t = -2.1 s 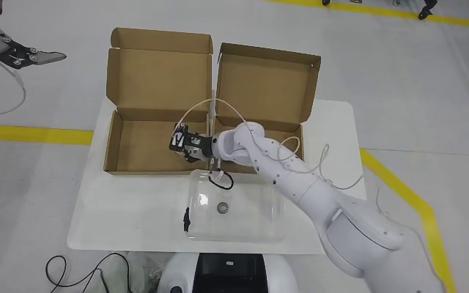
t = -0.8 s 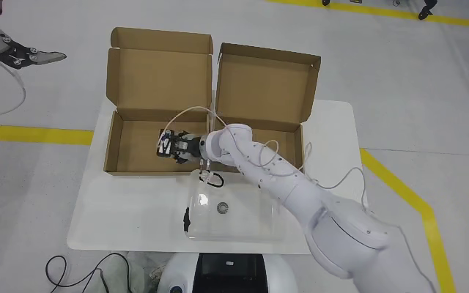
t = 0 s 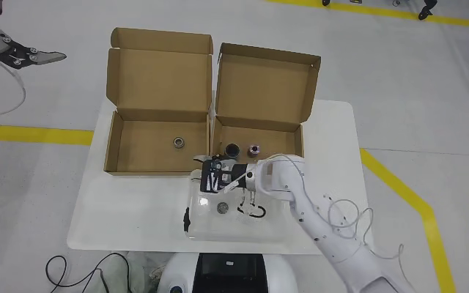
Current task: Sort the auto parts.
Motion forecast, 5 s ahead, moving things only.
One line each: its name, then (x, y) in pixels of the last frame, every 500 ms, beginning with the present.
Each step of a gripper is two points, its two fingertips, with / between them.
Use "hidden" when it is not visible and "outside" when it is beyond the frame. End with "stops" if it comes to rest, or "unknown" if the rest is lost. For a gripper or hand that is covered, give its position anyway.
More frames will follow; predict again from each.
robot's right gripper: (193, 183)/(195, 161) (209, 213)/(209, 190) (219, 221)/(219, 202) (221, 219)/(221, 200) (220, 221)/(220, 201) (220, 220)/(221, 199) (220, 213)/(220, 203) (220, 202)/(220, 199) (220, 199)/(221, 195) (221, 203)/(222, 199) (218, 218)/(226, 185)

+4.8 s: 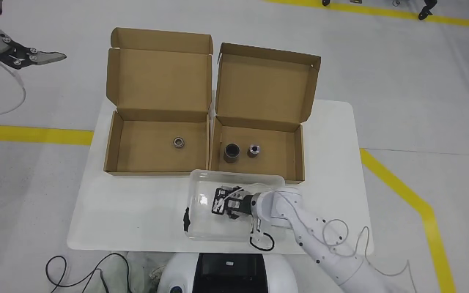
metal tapered roller bearing: hidden hidden hidden hidden (214, 183) (207, 173) (197, 156) (192, 141) (190, 130) (188, 119) (187, 132)
robot's right gripper: (218, 211)/(222, 191) (219, 212)/(224, 190) (221, 201)/(223, 196) (217, 197)/(218, 192) (209, 190)/(211, 184) (204, 179)/(205, 172) (198, 163)/(199, 154) (186, 143)/(188, 133) (191, 124)/(193, 112) (187, 123)/(189, 112) (183, 142)/(185, 132)

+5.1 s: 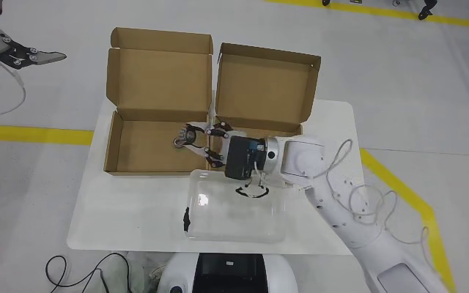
metal tapered roller bearing: (187, 136) (189, 138) (188, 137) hidden hidden hidden (186, 152) stops
robot's right gripper: (184, 144)/(186, 135) (185, 145)/(187, 138) (184, 144)/(185, 138) (176, 152)/(177, 146) (176, 153)/(178, 147) (183, 150)/(184, 144) (179, 152)/(183, 136) (168, 149)/(173, 130) (172, 156)/(183, 114) (203, 162)/(222, 116) (230, 168)/(258, 124)

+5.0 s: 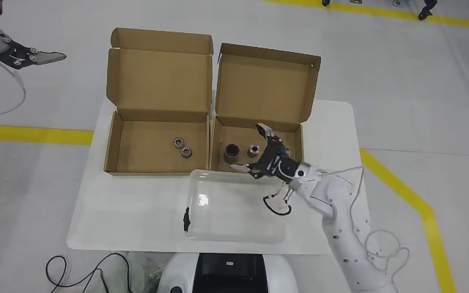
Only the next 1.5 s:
robot's right gripper: (230, 168)/(258, 124) (265, 174)/(302, 138) (301, 189)/(348, 161) (312, 195)/(365, 172)

